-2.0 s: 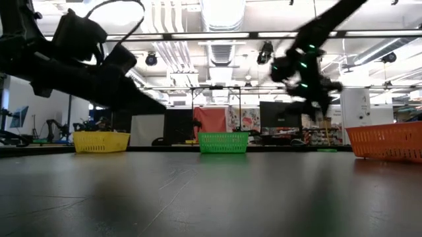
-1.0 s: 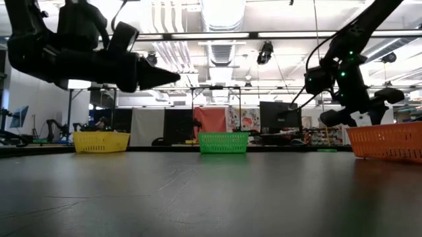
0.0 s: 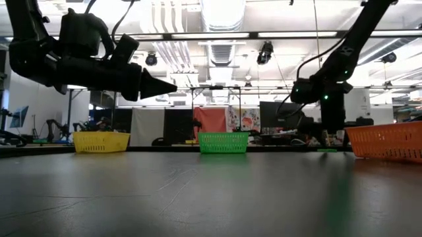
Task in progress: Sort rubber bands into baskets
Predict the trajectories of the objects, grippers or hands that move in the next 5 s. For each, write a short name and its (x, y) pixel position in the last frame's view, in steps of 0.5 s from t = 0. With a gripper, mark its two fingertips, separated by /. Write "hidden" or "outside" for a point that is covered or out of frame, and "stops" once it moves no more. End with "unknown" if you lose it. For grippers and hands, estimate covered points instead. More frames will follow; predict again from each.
green rubber band: (327, 150) (327, 150) (325, 151) (307, 151) (307, 151) (307, 151) (308, 151) (308, 151) hidden hidden hidden
left gripper: (177, 87)/(176, 90) (178, 82)/(177, 84) (178, 84)/(177, 86) (162, 93)/(160, 95) (160, 92)/(159, 95) (160, 92)/(158, 95) (160, 91)/(159, 94) (153, 80)/(156, 86) (135, 55)/(146, 68) (115, 22)/(132, 42) (107, 13)/(126, 36)
right gripper: (326, 149)/(344, 149) (328, 152)/(341, 153) (326, 153)/(329, 153) (289, 134)/(293, 135) (297, 141)/(310, 141) (301, 148)/(318, 148) (303, 153)/(313, 153) (292, 137)/(295, 138) (258, 117)/(261, 118) (232, 129)/(235, 130) (217, 138)/(221, 139)

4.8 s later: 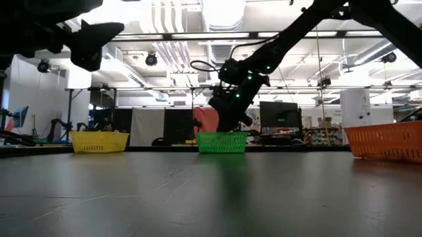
left gripper: (103, 2)/(124, 26) (114, 30)/(129, 50) (119, 31)/(128, 51) (118, 46)/(122, 62) (101, 51)/(104, 64) (81, 57)/(85, 71) (77, 41)/(89, 59) (84, 11)/(107, 34) (90, 29)/(109, 47) (94, 48)/(110, 63) (97, 57)/(112, 70)
right gripper: (217, 136)/(220, 137) (216, 140)/(224, 142) (226, 95)/(231, 99) (269, 58)/(271, 63) (313, 52)/(315, 56) (327, 48)/(329, 50) (331, 50)/(333, 51) (328, 55)/(331, 57) (330, 61)/(333, 62) (330, 66)/(333, 67) (329, 70)/(332, 71)

